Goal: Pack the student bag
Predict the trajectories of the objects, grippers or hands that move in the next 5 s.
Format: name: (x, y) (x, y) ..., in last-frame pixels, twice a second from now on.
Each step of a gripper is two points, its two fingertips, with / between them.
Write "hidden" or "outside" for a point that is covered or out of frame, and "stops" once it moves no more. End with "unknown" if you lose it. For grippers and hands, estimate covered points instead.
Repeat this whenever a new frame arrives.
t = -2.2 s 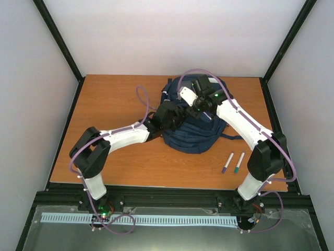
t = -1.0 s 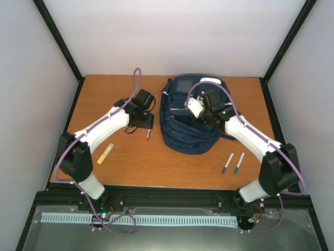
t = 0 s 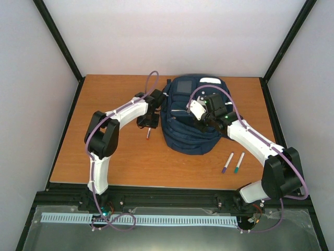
white marker with red cap: (150, 130) (150, 130) (150, 130) (151, 129) (181, 137) (195, 132) (203, 125) (199, 120) (193, 115) (198, 114) (198, 113)
robot's left gripper: (144, 126)/(151, 127) (146, 127)/(151, 127) (148, 128)/(150, 128) (147, 127)/(148, 128) (177, 133)/(177, 134) (196, 133)/(197, 133) (203, 121)/(204, 121) (197, 118)/(198, 118) (189, 114)/(189, 113) (189, 115)/(193, 106) (183, 129)/(190, 116)
robot's right gripper: (194, 118)/(194, 118) (194, 118)/(194, 117) (194, 118)/(194, 117) (194, 118)/(195, 117) (196, 115)/(197, 115) (196, 108)/(196, 108) (196, 106)/(196, 105) stops

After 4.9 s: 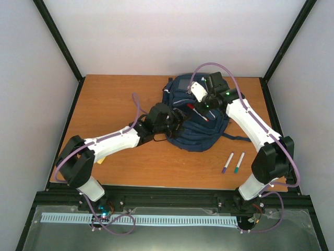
white marker with green cap: (239, 163) (239, 163) (239, 163) (239, 163) (239, 163) (240, 163) (242, 163) (246, 164) (242, 151) (229, 132) (224, 126)
robot's left gripper: (184, 129)/(190, 116) (178, 128)/(185, 125) (168, 117)/(183, 115) (156, 114)/(173, 117) (148, 112)/(167, 116) (148, 112)/(167, 116) (148, 112)/(167, 115) (148, 112)/(167, 115) (151, 116)/(170, 120) (167, 124)/(179, 128) (173, 120)/(180, 131)
robot's right gripper: (195, 105)/(195, 104) (192, 114)/(195, 111) (205, 119)/(214, 107) (222, 147)/(229, 134) (231, 163)/(238, 151) (235, 167)/(248, 156) (240, 163)/(246, 160) (242, 161)/(243, 160) (240, 149)/(242, 148) (228, 131)/(229, 130) (222, 124)/(223, 123)

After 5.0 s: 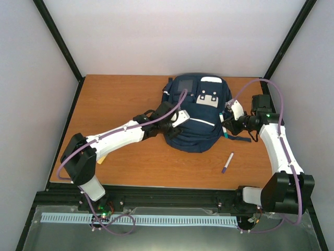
white marker with green cap: (223, 125) (223, 127) (223, 127) (224, 128) (210, 125) hidden hidden hidden (190, 110) (189, 112) (189, 112)
robot's left gripper: (173, 120)/(180, 130) (180, 120)/(184, 130) (182, 118)/(185, 126) (191, 115)/(191, 115) (196, 109)/(196, 109) (192, 107)/(193, 107) (186, 103)/(186, 103) (187, 104)/(187, 104) (186, 109)/(186, 109) (186, 112)/(186, 112) (187, 111)/(187, 112)
robot's right gripper: (222, 124)/(223, 123) (222, 126)/(223, 125) (222, 126)/(223, 125) (222, 126)/(224, 125) (210, 125)/(210, 124) (203, 121)/(203, 119) (195, 113)/(195, 110) (195, 122)/(197, 111) (204, 145)/(213, 125) (224, 170)/(226, 154) (229, 168)/(226, 157)

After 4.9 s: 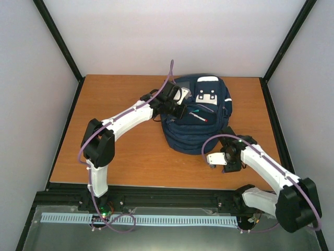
white marker with purple cap: (228, 163) (228, 163) (227, 163) (225, 166) (224, 169) (224, 170) (211, 148) hidden hidden hidden hidden
robot's right gripper: (229, 169)/(227, 157) (230, 166)/(226, 155) (230, 164)/(228, 159) (221, 169)/(221, 166) (219, 171)/(219, 164) (224, 173)/(224, 169) (210, 150)/(210, 148) (200, 127)/(200, 125) (197, 125)/(198, 123) (194, 123)/(194, 121) (191, 125)/(191, 123)

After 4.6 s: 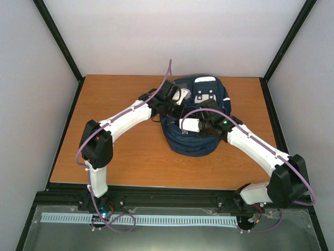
yellow highlighter: hidden hidden hidden hidden (105, 154) (105, 154) (105, 154) (105, 154) (109, 152) (127, 142) (127, 142)
robot's left gripper: (187, 114)/(188, 114) (187, 114)/(188, 114) (188, 114)/(188, 114) (184, 110)/(195, 114) (154, 112)/(172, 119) (110, 122)/(130, 122) (91, 143)/(111, 136) (97, 155)/(113, 143) (105, 154)/(119, 142) (124, 142)/(139, 134) (115, 147)/(129, 144)
robot's right gripper: (192, 125)/(192, 123) (192, 125)/(192, 123) (197, 123)/(197, 116) (196, 137)/(202, 117) (195, 131)/(207, 113) (191, 141)/(201, 121) (188, 147)/(195, 126) (187, 152)/(193, 130) (187, 154)/(192, 133) (187, 155)/(192, 134) (187, 156)/(191, 136)

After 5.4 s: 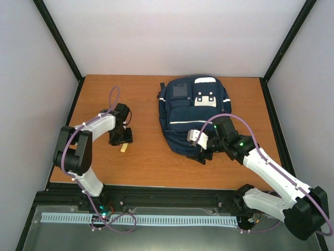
yellow highlighter: (126, 142) (127, 142) (137, 135) (152, 125) (157, 126) (163, 127) (179, 133) (187, 128) (190, 122) (187, 119) (184, 119)
robot's left gripper: (120, 144)/(130, 143) (125, 145)/(129, 145) (134, 139)/(138, 138) (155, 128)/(158, 128) (156, 129)/(159, 128) (163, 131)/(165, 131) (179, 138)/(182, 137) (188, 132)/(190, 130) (192, 124)/(194, 121) (188, 123)/(190, 121) (185, 125)/(187, 122)
robot's right gripper: (187, 157)/(191, 137) (187, 157)/(191, 138) (197, 131)/(203, 118) (197, 129)/(200, 118) (194, 132)/(195, 124) (195, 126)/(195, 126) (191, 112)/(191, 111) (186, 106)/(187, 106) (186, 106)/(187, 105) (186, 106)/(186, 106) (181, 105)/(181, 105)

